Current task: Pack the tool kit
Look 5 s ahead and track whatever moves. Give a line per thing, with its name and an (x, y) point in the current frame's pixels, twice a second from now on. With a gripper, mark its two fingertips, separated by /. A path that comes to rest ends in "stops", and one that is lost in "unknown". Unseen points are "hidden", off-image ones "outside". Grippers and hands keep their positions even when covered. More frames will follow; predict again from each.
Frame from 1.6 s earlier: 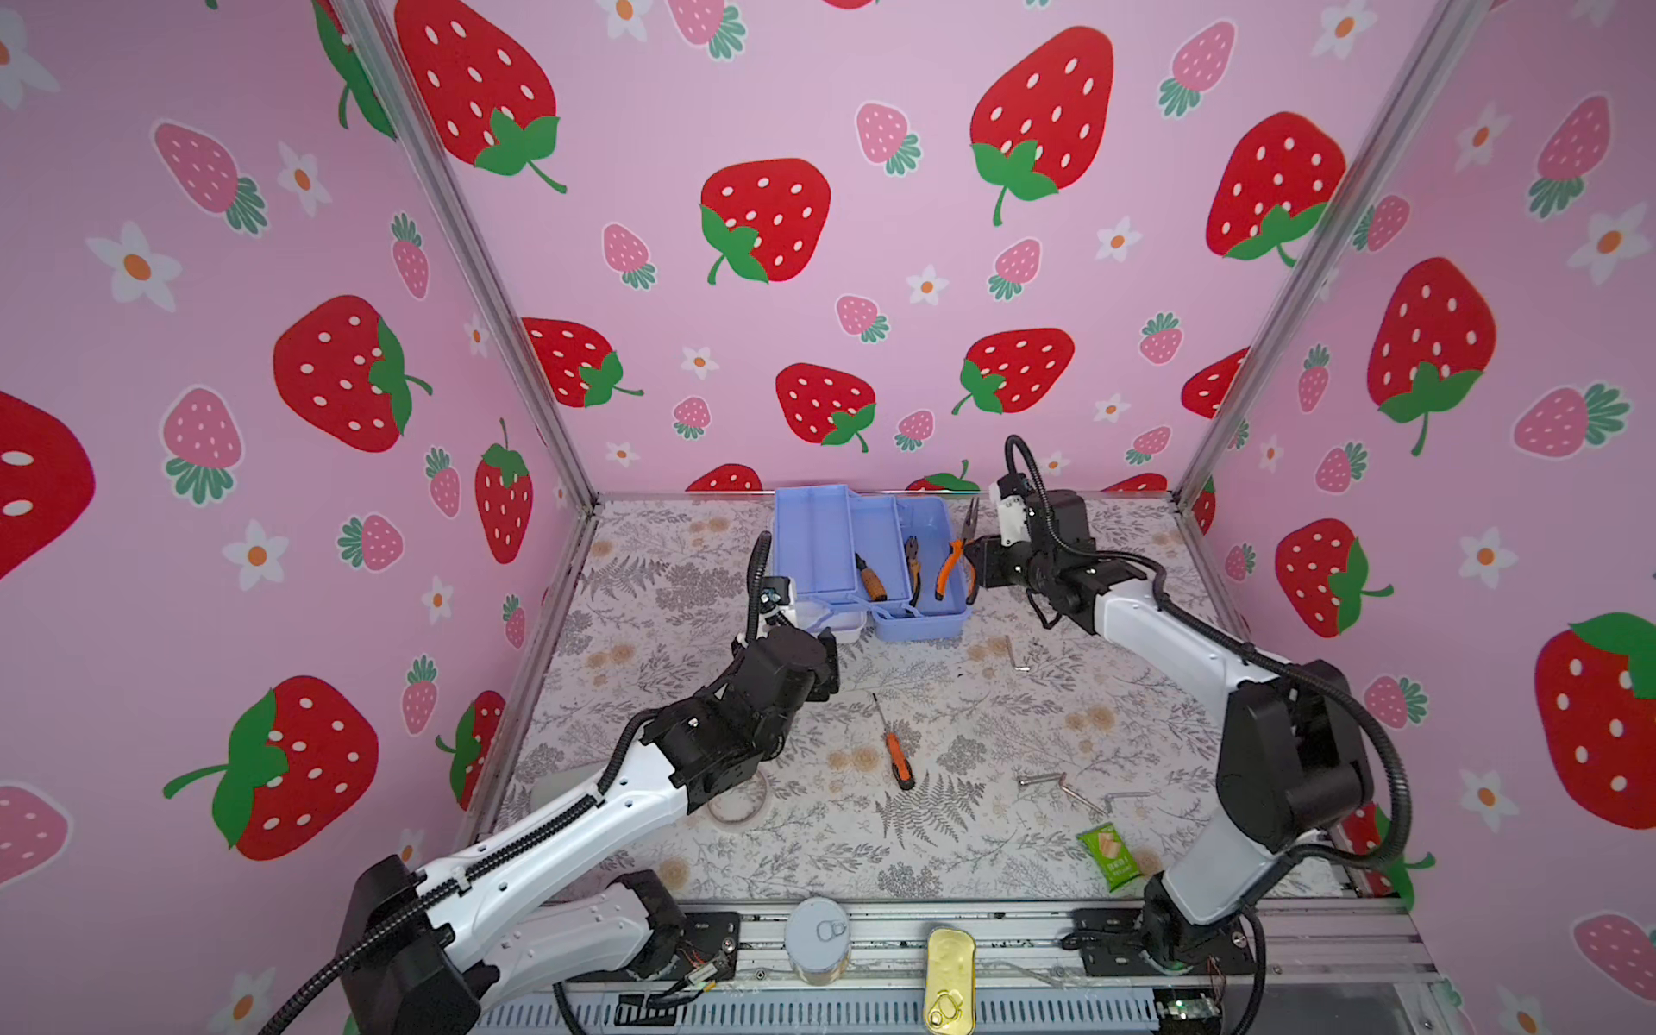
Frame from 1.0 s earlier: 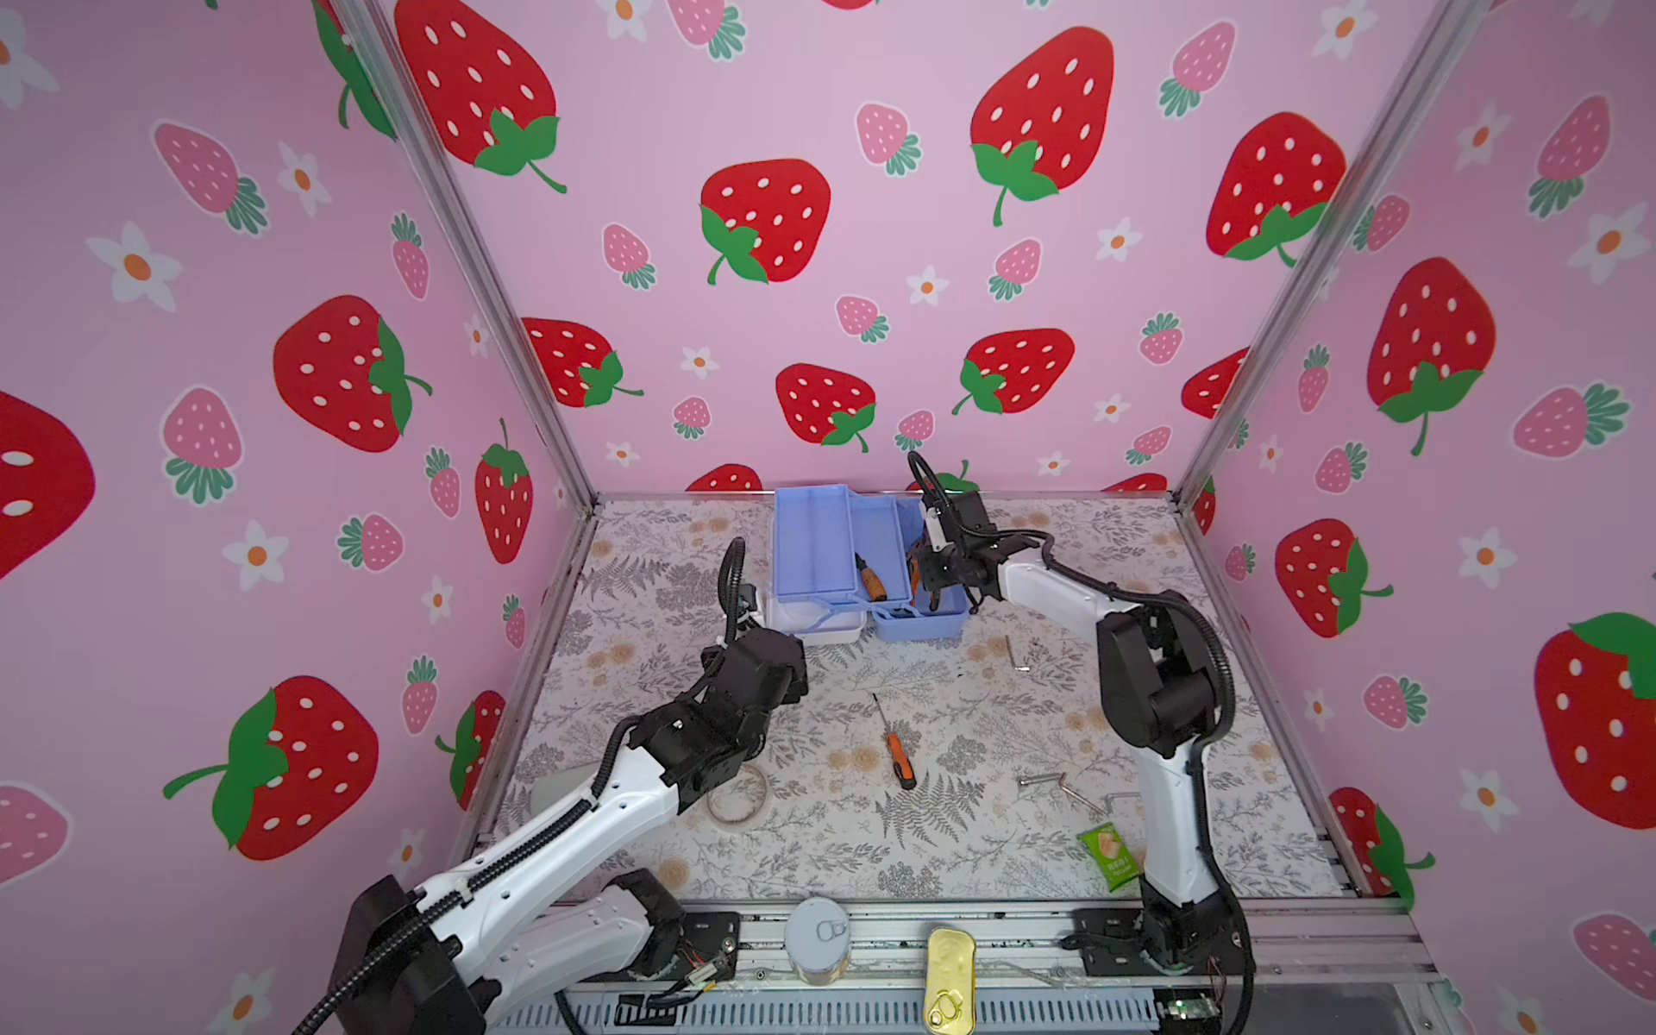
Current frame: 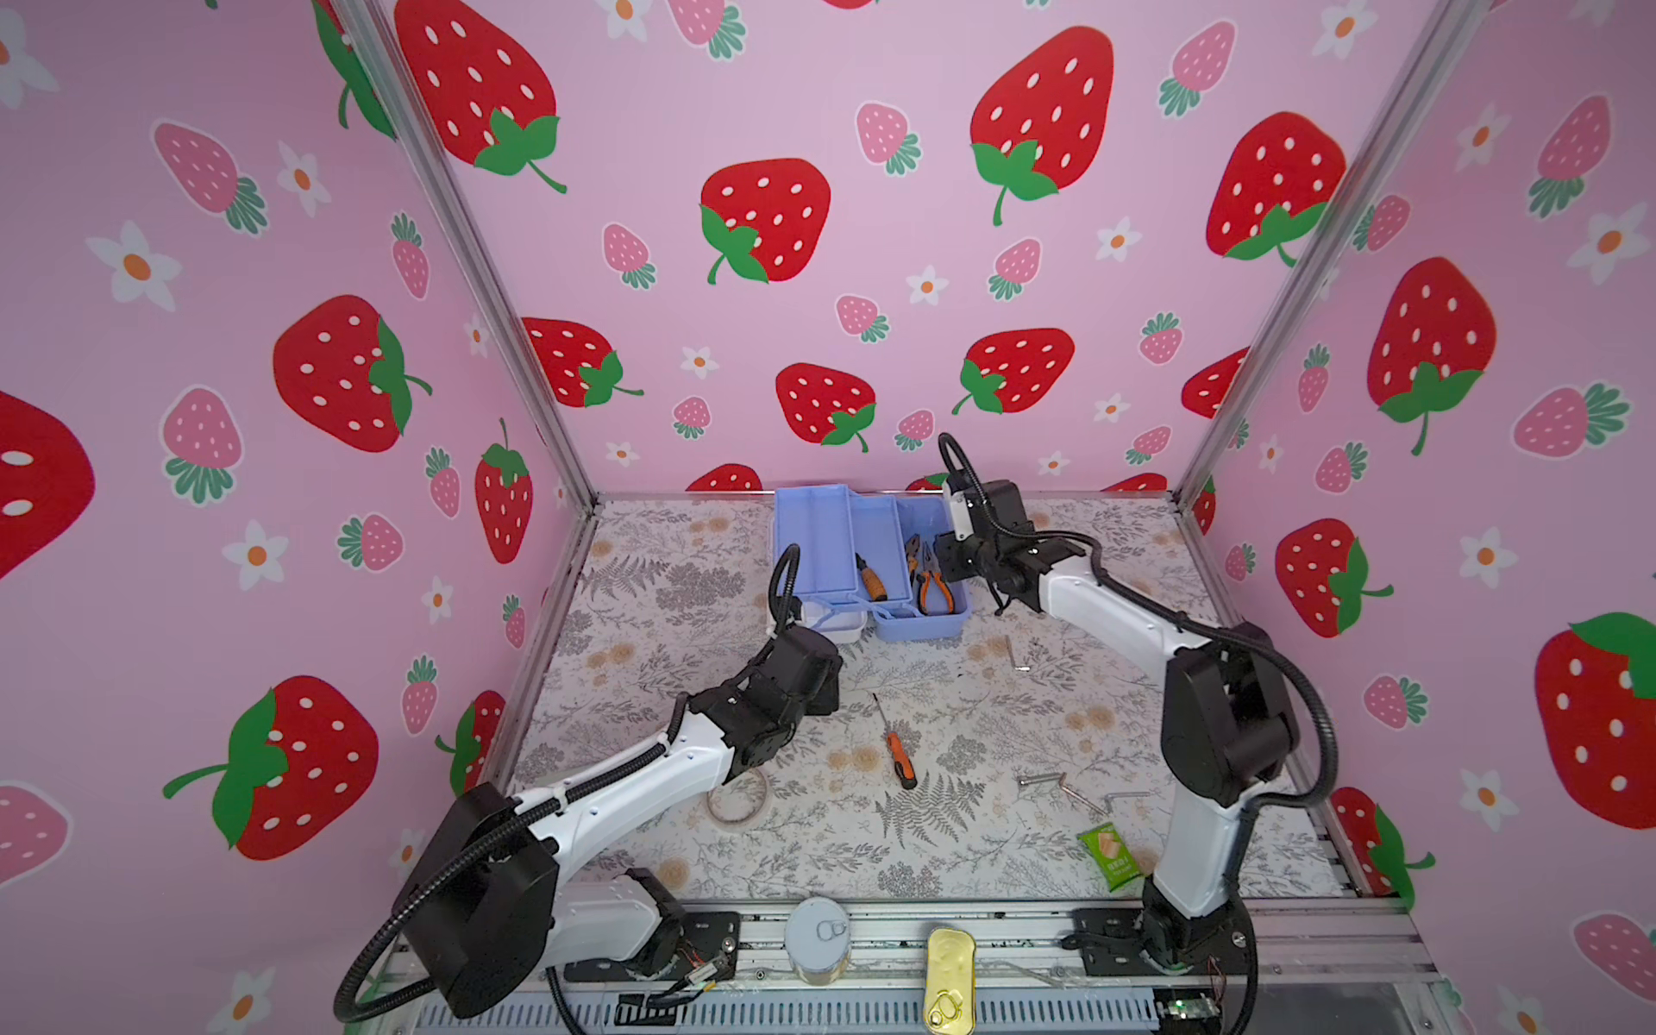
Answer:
orange and black screwdriver: (893, 743) (893, 743) (893, 743) hidden hidden hidden (923, 614) (920, 611) (915, 596) (896, 556) (892, 557)
robot's left gripper: (782, 666)/(828, 666) (861, 703)/(910, 713) (882, 746)/(920, 753) (895, 761)/(910, 764) (906, 727)/(921, 730) (926, 666)/(942, 670) (921, 648)/(935, 652) (921, 640)/(935, 643) (900, 635)/(938, 641) (774, 635)/(830, 631) (730, 658)/(786, 648)
robot's right gripper: (934, 544)/(958, 539) (967, 602)/(992, 598) (972, 614)/(999, 609) (973, 615)/(1000, 609) (978, 609)/(1006, 603) (953, 602)/(974, 595) (931, 606)/(948, 599) (917, 623)/(931, 616) (903, 602)/(908, 600) (876, 531)/(883, 529) (874, 532)/(887, 530)

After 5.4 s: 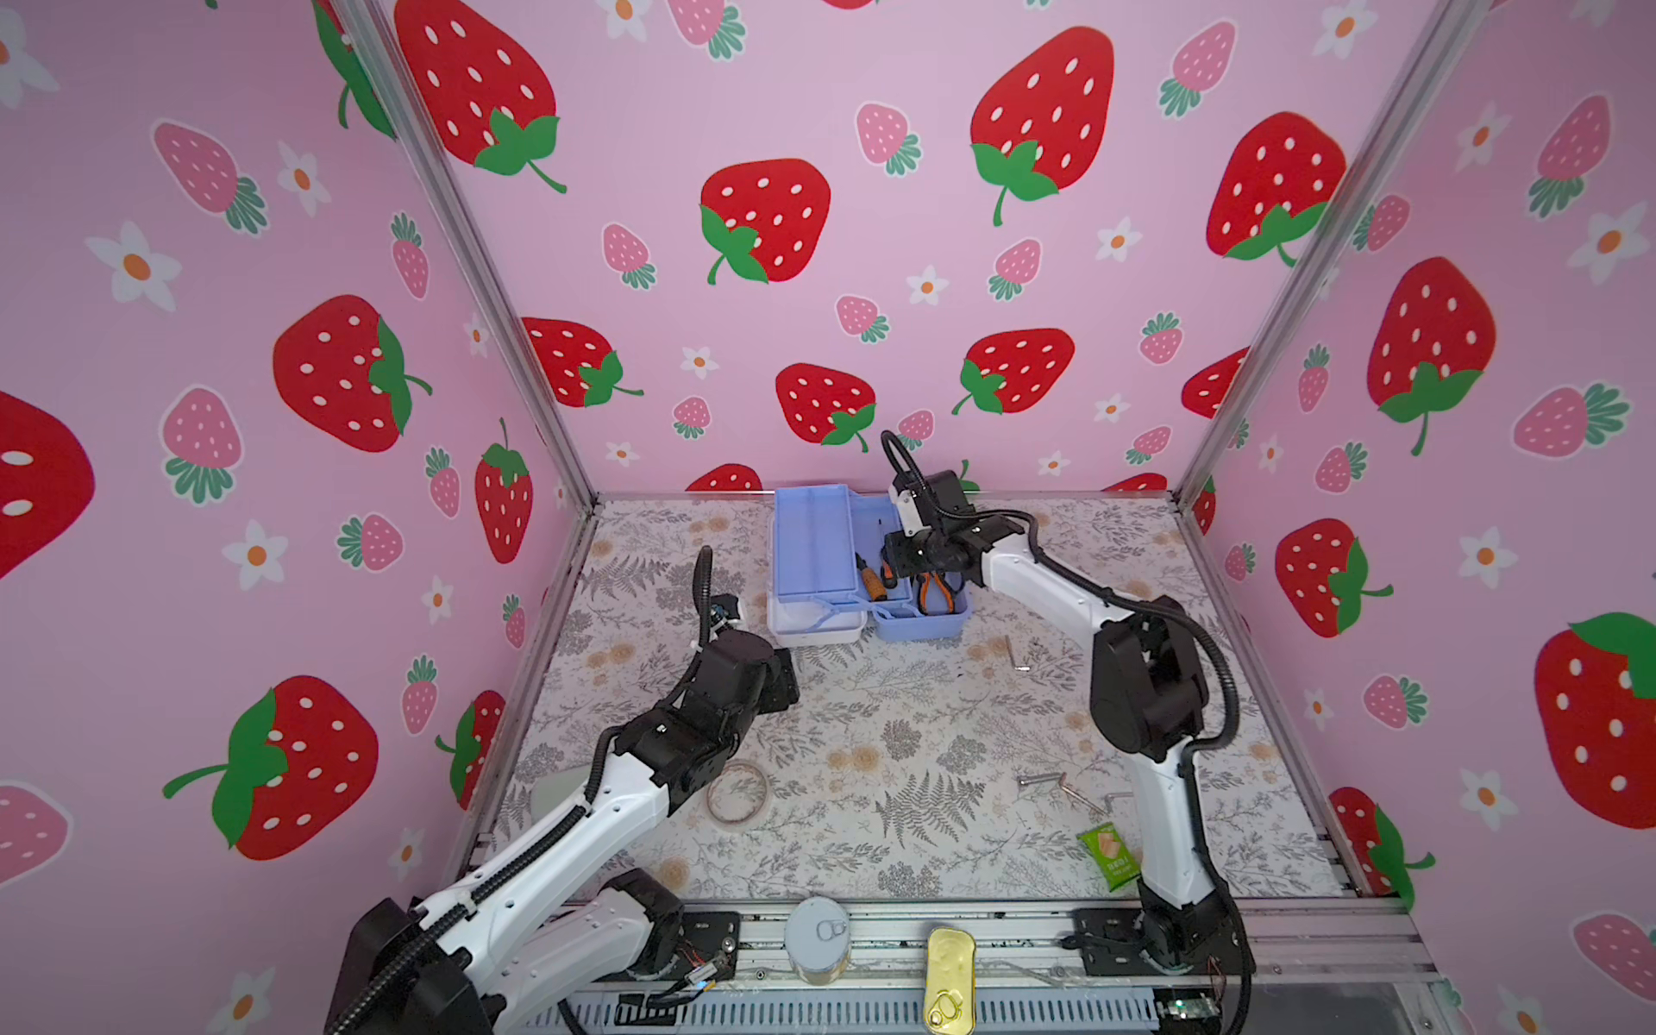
medium metal hex key: (1040, 779) hidden hidden hidden hidden hidden hidden hidden (820, 556) stops
robot's left gripper: (738, 662)/(786, 654) (760, 684)/(797, 677) (887, 680)/(913, 685) (900, 679)/(925, 685) (895, 680)/(919, 686) (874, 669)/(899, 674) (762, 639)/(791, 635) (762, 649)/(789, 645) (779, 656)/(806, 653) (904, 675)/(946, 690) (1007, 716)/(1051, 743)
robot's right gripper: (883, 549)/(904, 545) (978, 625)/(1007, 621) (1033, 737)/(1063, 740) (1007, 764)/(1040, 772) (994, 744)/(999, 745) (974, 707)/(978, 708) (885, 557)/(888, 558) (823, 537)/(826, 537) (825, 543)/(845, 542) (992, 545)/(1023, 545) (1094, 660)/(1129, 671)

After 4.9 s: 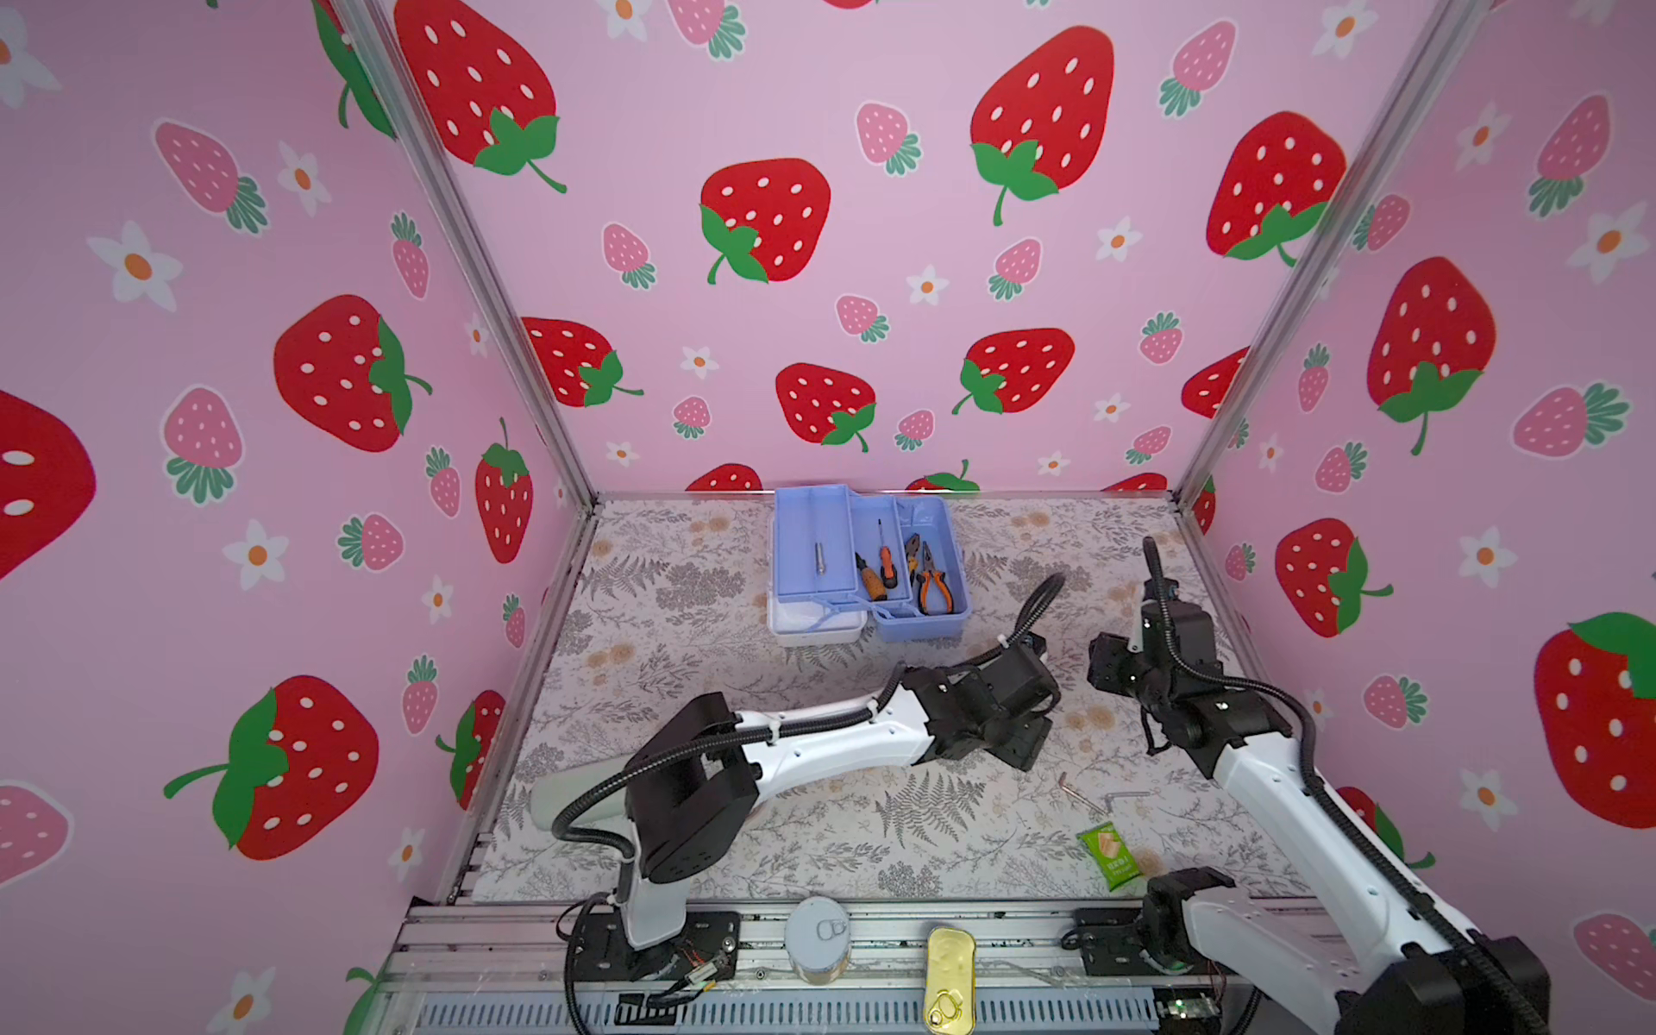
long metal hex key: (1123, 800) (1123, 800) (1123, 800) hidden hidden hidden hidden hidden hidden hidden (1056, 753)
thin silver hex key: (1074, 792) (1074, 792) (1074, 792) (1074, 792) hidden hidden hidden hidden hidden hidden (1056, 763)
robot's left gripper: (994, 711)/(1038, 737) (1015, 683)/(1055, 707) (1016, 690)/(1055, 712) (1019, 681)/(1056, 701) (1041, 681)/(1077, 707) (992, 634)/(1030, 655) (1029, 648)/(1069, 671) (1029, 659)/(1068, 681) (1008, 641)/(1047, 660) (1018, 631)/(1058, 648) (1029, 656)/(1068, 676)
robot's right gripper: (1090, 643)/(1124, 653) (1097, 709)/(1139, 730) (1099, 733)/(1135, 759) (1083, 766)/(1122, 796) (1056, 759)/(1088, 782) (984, 719)/(1000, 729) (1049, 727)/(1074, 742) (1049, 776)/(1075, 790) (970, 742)/(988, 751) (1000, 735)/(1018, 744) (1075, 775)/(1092, 787)

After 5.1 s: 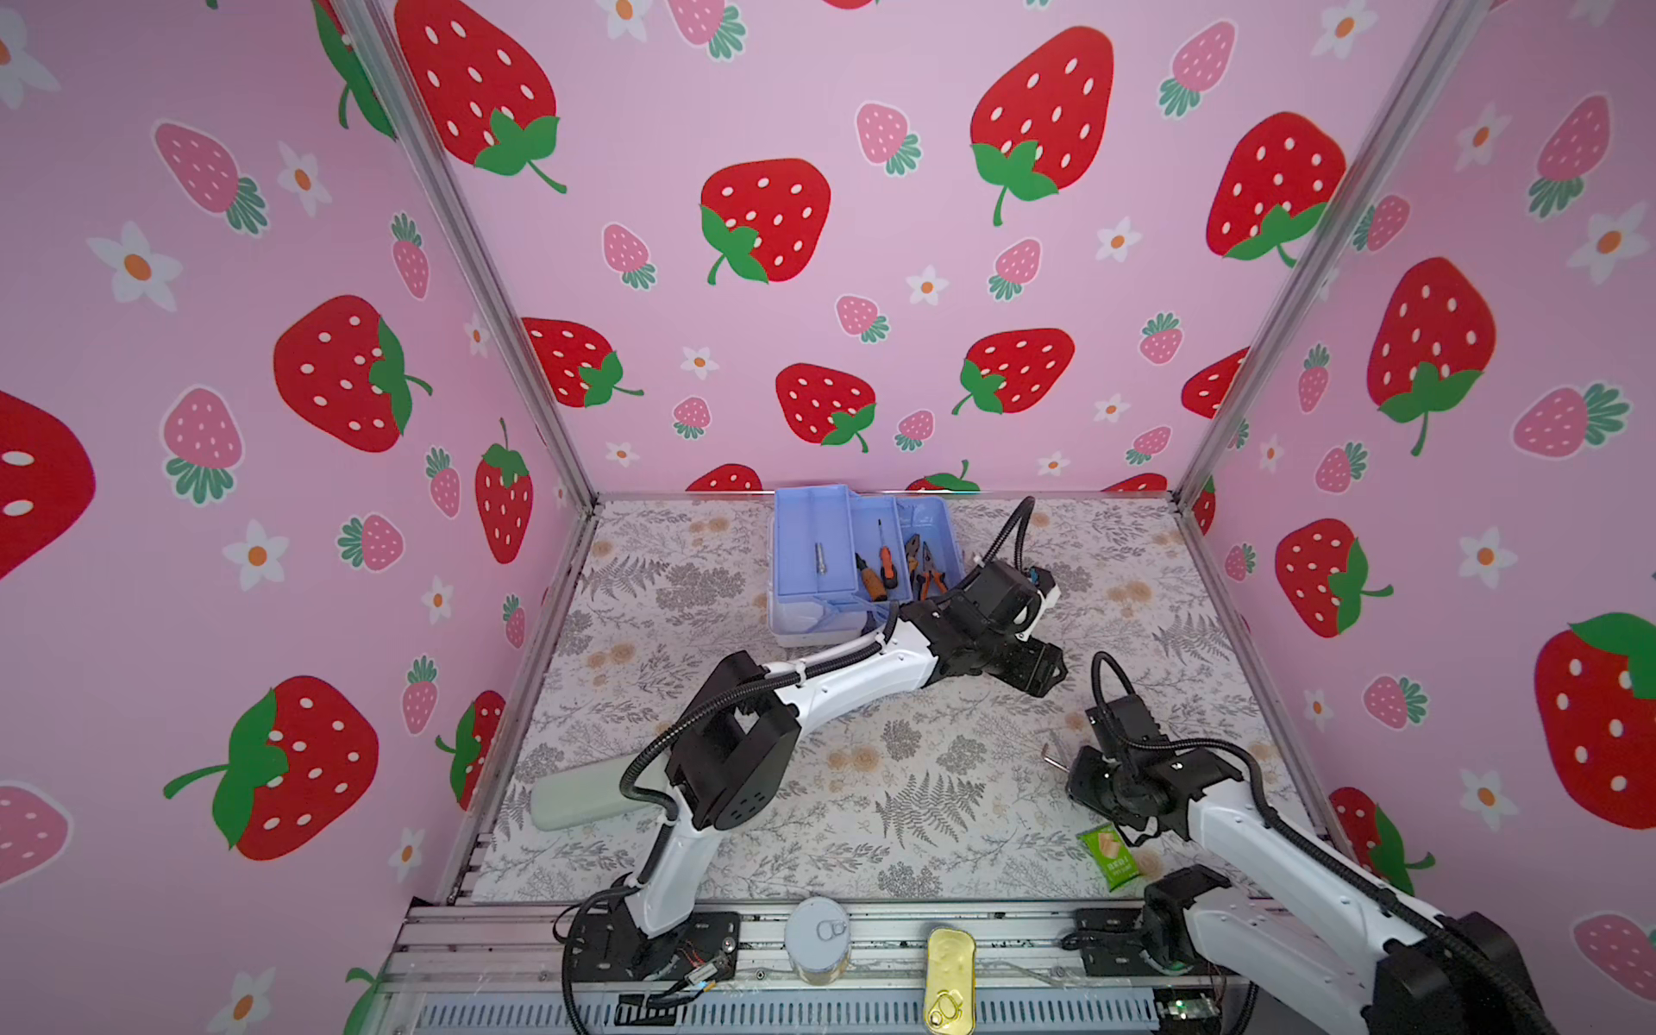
long metal hex key: (1056, 753) (1034, 733) (1017, 717) (1017, 716) (1007, 714) (999, 712) hidden hidden hidden (1014, 714) (1014, 714)
thin silver hex key: (1056, 763) (1037, 742) (1024, 725) stops
robot's left gripper: (1028, 657)/(1066, 676) (1017, 656)/(1055, 674) (1018, 660)/(1056, 677) (1016, 660)/(1055, 676) (1014, 656)/(1047, 669) (991, 661)/(1026, 672) (969, 689)/(1006, 698) (971, 714)/(1014, 718) (984, 717)/(1017, 716) (999, 694)/(1030, 692) (986, 703)/(1020, 705)
robot's right gripper: (1070, 778)/(1087, 789) (1004, 736)/(1016, 743) (1040, 723)/(1052, 730) (1062, 754)/(1071, 760) (999, 720)/(1008, 725) (1060, 686)/(1070, 692) (1072, 678)/(1082, 682) stops

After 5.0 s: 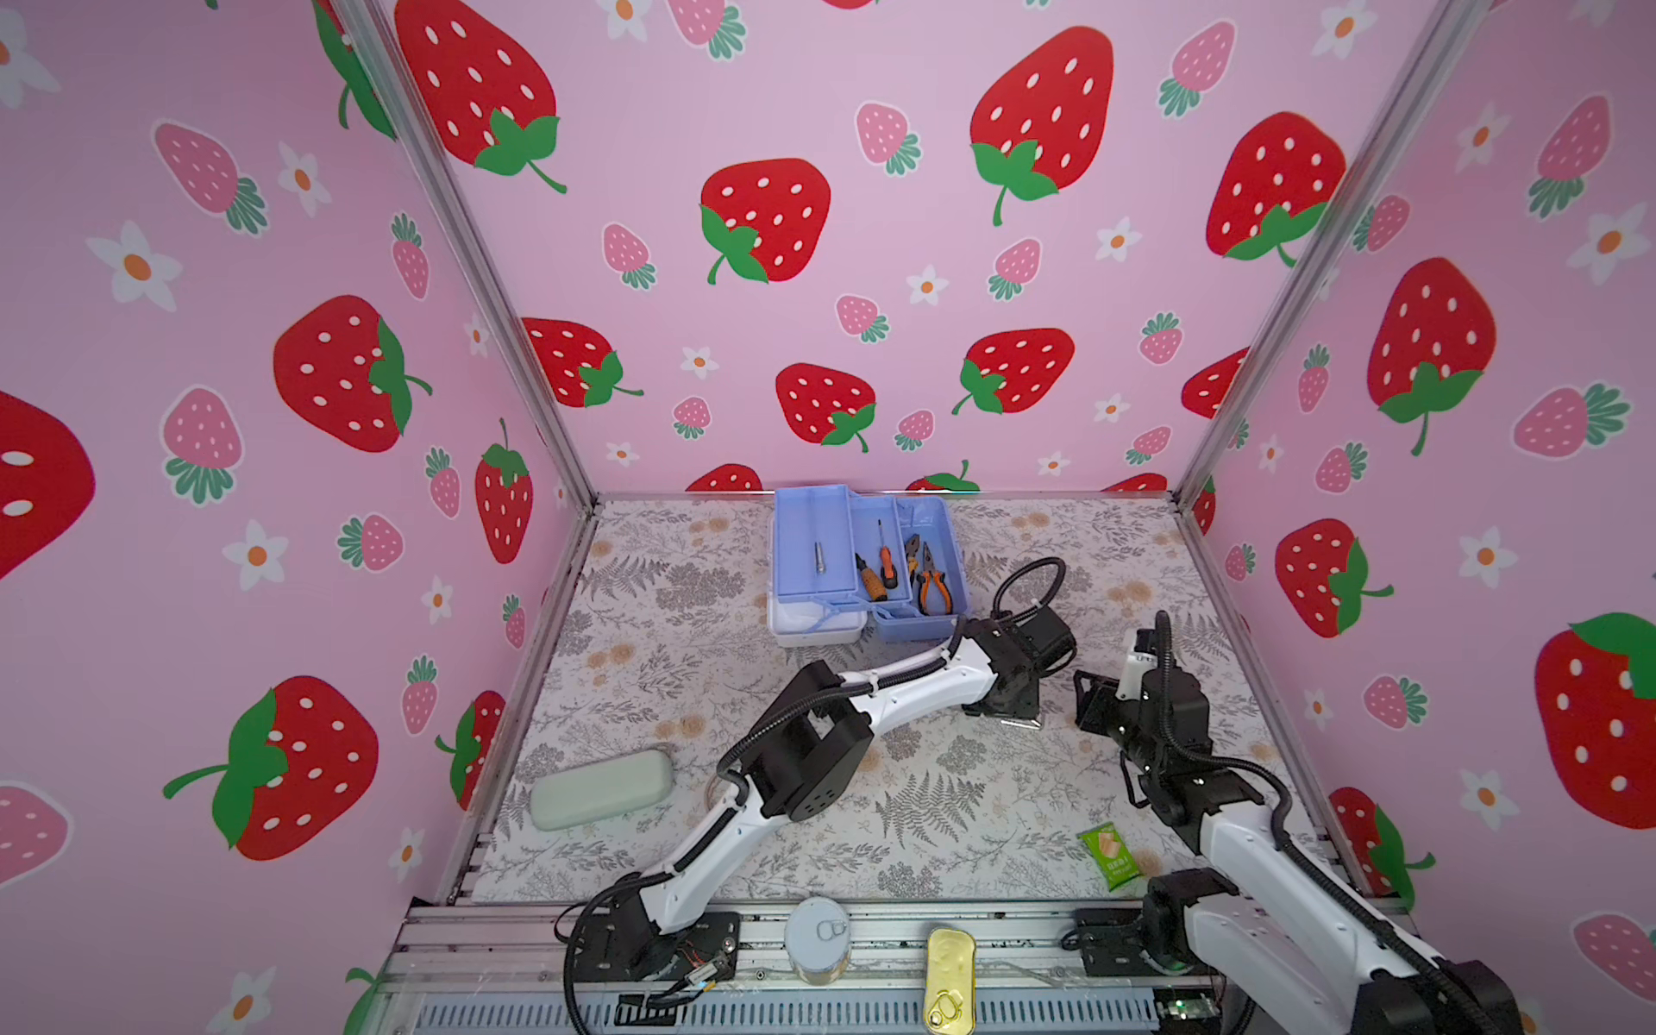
long metal hex key: (1014, 714) (1014, 714) (1014, 714) hidden (973, 732) (981, 761) hidden hidden hidden hidden hidden
robot's left gripper: (986, 703)/(1020, 705) (990, 703)/(1020, 705) (986, 696)/(993, 696) (933, 686)/(933, 686) (925, 658)/(925, 658) (935, 679)/(935, 679) (976, 741)/(999, 756) (977, 755)/(988, 764) (979, 750)/(979, 751) (909, 610)/(910, 611) (803, 538)/(804, 538)

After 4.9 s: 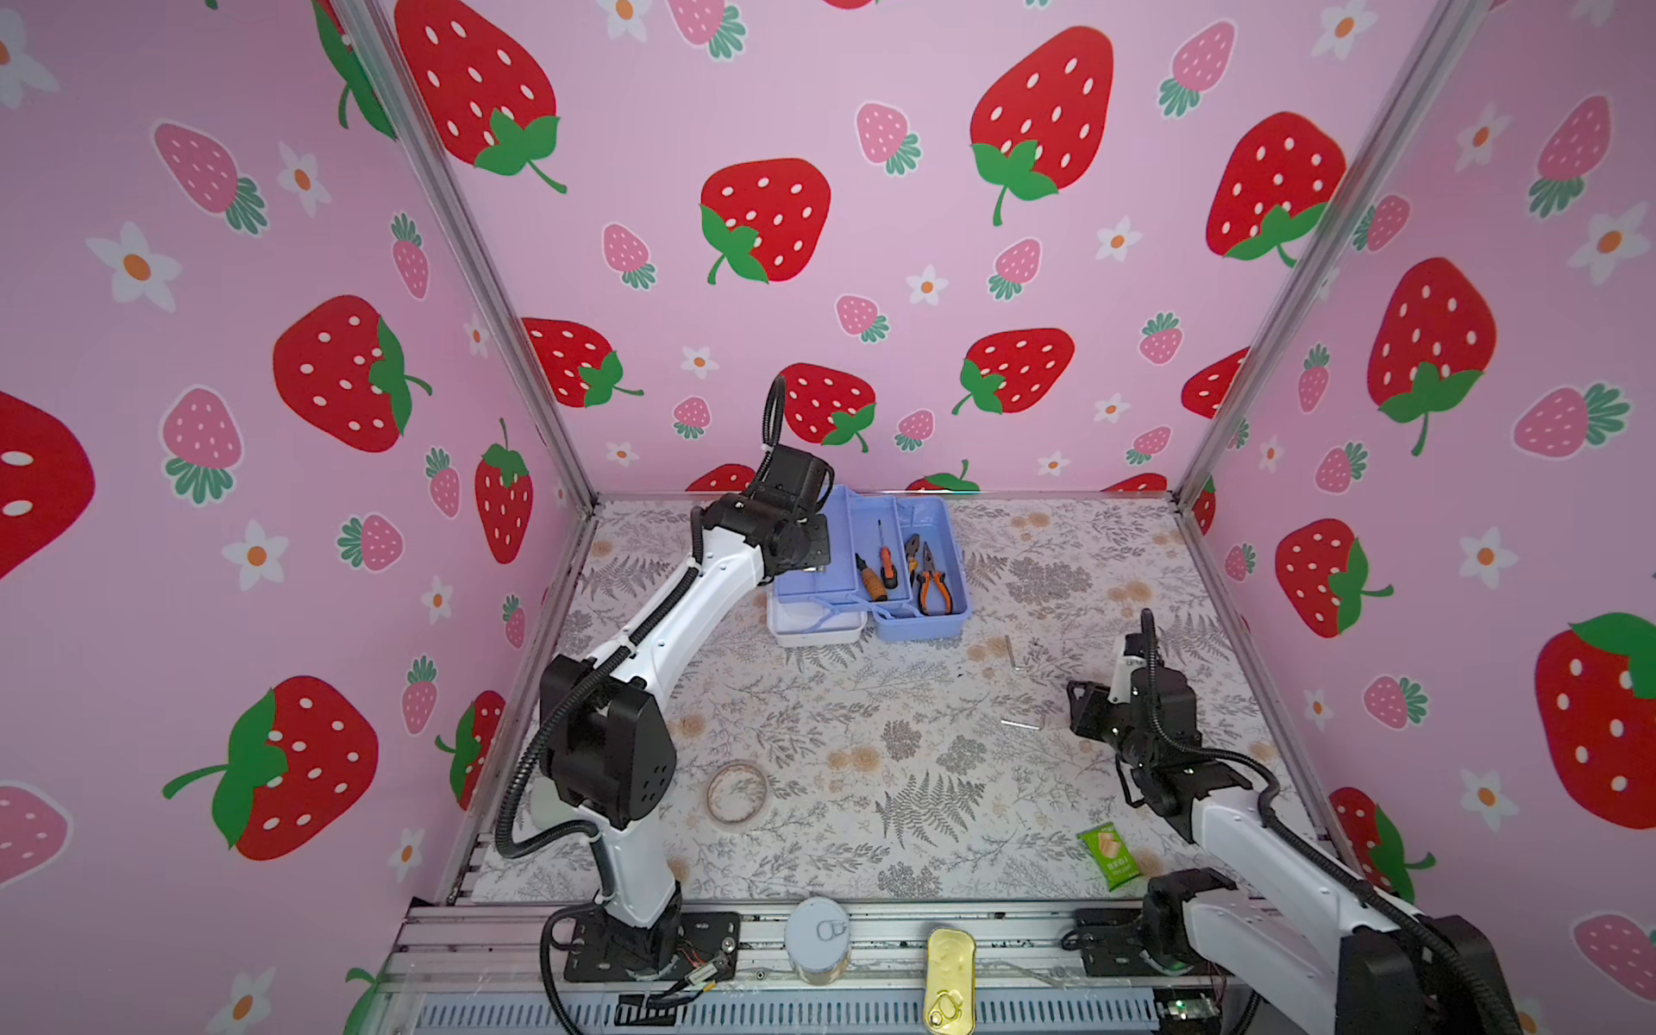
robot's left gripper: (802, 549)/(802, 549) (794, 548)/(794, 548) (773, 552)/(801, 550) (837, 596)/(867, 603) (912, 676)/(940, 688) (979, 669)/(1010, 682) (994, 656)/(1028, 669) (983, 650)/(1016, 660) (972, 653)/(1007, 663) (904, 650)/(937, 654) (862, 650)/(895, 651)
robot's right gripper: (1070, 681)/(1086, 686) (1070, 681)/(1085, 686) (1068, 683)/(1085, 688) (1066, 683)/(1085, 689) (1073, 676)/(1096, 684) (1080, 684)/(1094, 690) (1084, 682)/(1095, 686) (1080, 683)/(1095, 689) (1056, 681)/(1079, 687) (1015, 642)/(1037, 644) (979, 641)/(987, 641)

